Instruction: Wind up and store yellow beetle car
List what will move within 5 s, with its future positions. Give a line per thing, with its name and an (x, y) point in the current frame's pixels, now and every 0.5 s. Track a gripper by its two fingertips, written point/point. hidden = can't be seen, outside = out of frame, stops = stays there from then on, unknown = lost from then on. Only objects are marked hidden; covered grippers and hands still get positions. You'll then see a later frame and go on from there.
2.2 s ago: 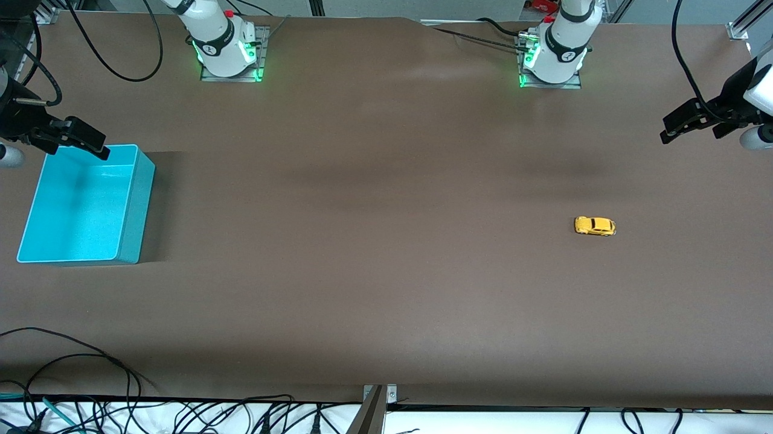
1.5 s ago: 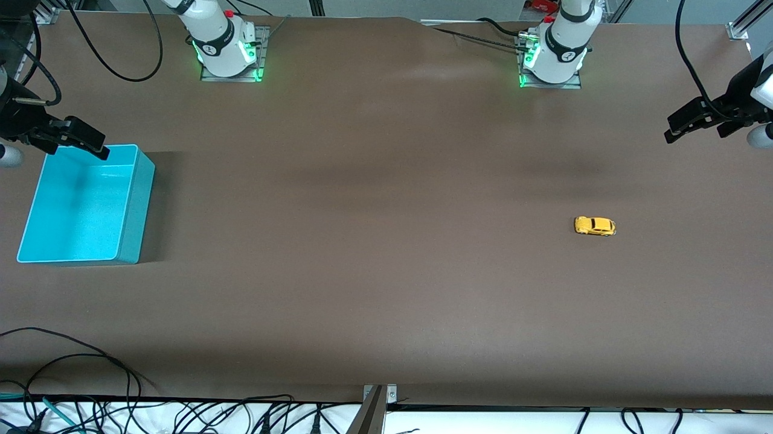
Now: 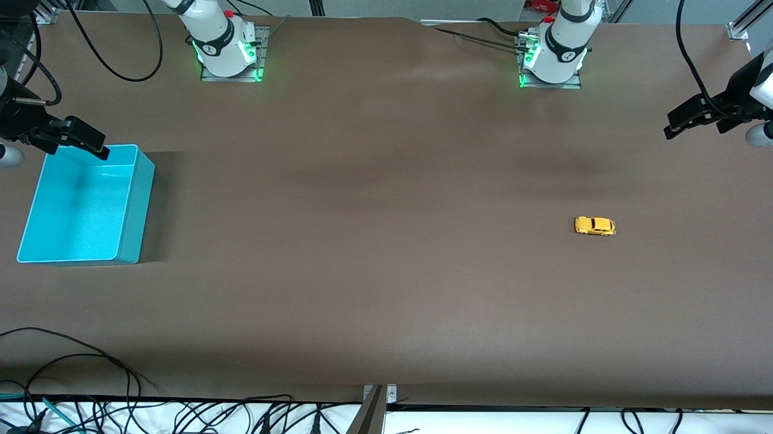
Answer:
robot's left gripper: (668, 133)/(716, 128) (667, 133)/(715, 128) (667, 132)/(715, 127) (668, 133)/(716, 128) (654, 179)/(698, 176) (632, 208)/(671, 204) (604, 214)/(639, 215) (599, 212)/(629, 231) (604, 202)/(617, 232) (598, 205)/(606, 234) (598, 212)/(603, 236)

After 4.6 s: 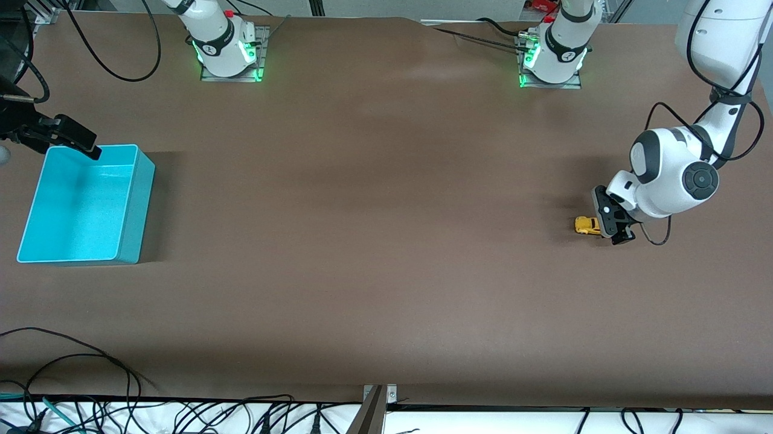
yellow beetle toy car: (594, 225) (594, 225) (594, 225) (594, 225) (594, 225) (606, 225) (621, 225) (636, 224) (632, 226) (571, 220) (445, 206)
robot's left gripper: (598, 207)/(605, 235) (599, 212)/(603, 236) (599, 217)/(602, 233) (599, 218)/(602, 233) (599, 218)/(602, 233) (606, 218)/(608, 232) (628, 218)/(631, 232) (644, 217)/(648, 231) (644, 221)/(651, 243) (645, 219)/(655, 249) (644, 219)/(654, 249)

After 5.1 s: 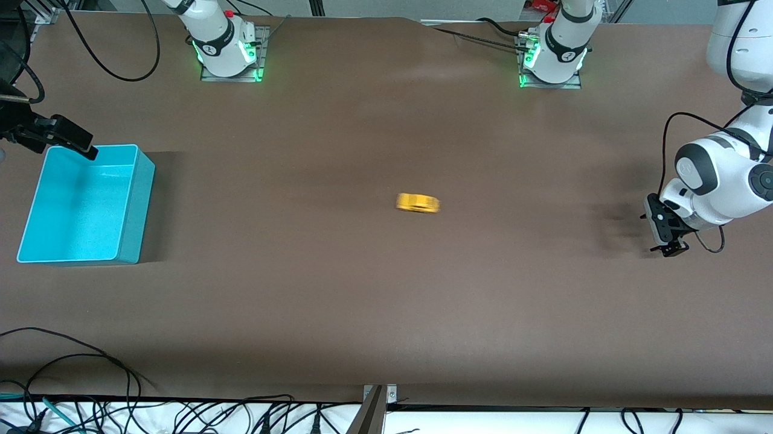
yellow beetle toy car: (418, 203) (312, 189) (241, 181) (213, 177) (211, 176) (209, 176) (209, 176) (209, 176) (209, 176) (209, 176) (199, 177)
robot's left gripper: (644, 219)/(654, 249) (647, 222)/(657, 252) (663, 225)/(676, 256) (685, 225)/(704, 258) (703, 185)/(734, 219) (718, 140)/(764, 171) (676, 116)/(729, 130) (684, 108)/(740, 117) (683, 108)/(738, 116) (661, 111)/(715, 113) (665, 113)/(719, 114)
robot's right gripper: (46, 149)/(93, 155) (48, 150)/(95, 155) (57, 146)/(103, 153) (90, 148)/(122, 174) (132, 162)/(147, 196) (171, 164)/(170, 198) (189, 153)/(184, 183) (202, 155)/(195, 184) (211, 159)/(204, 187) (214, 169)/(210, 182) (207, 169)/(203, 183)

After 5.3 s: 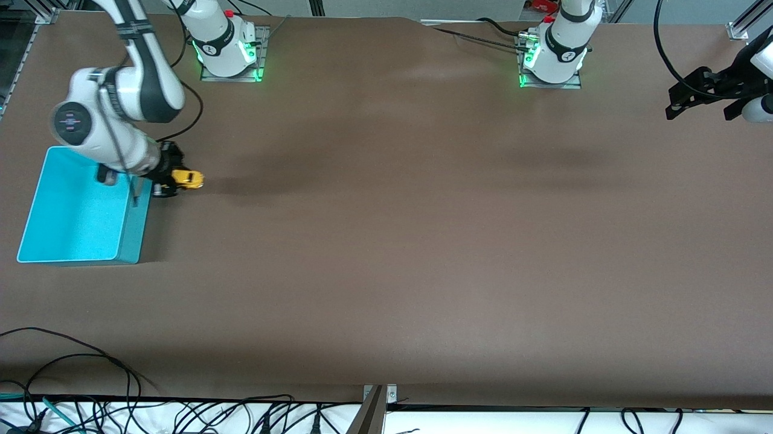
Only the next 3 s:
yellow beetle toy car: (184, 178) (111, 181) (95, 187) (103, 189) stops
robot's right gripper: (184, 172)/(182, 188) (102, 171)/(99, 187) (99, 180)/(97, 195) (106, 181)/(103, 203) (89, 168)/(88, 201) (33, 148)/(48, 184) (25, 139)/(63, 156)

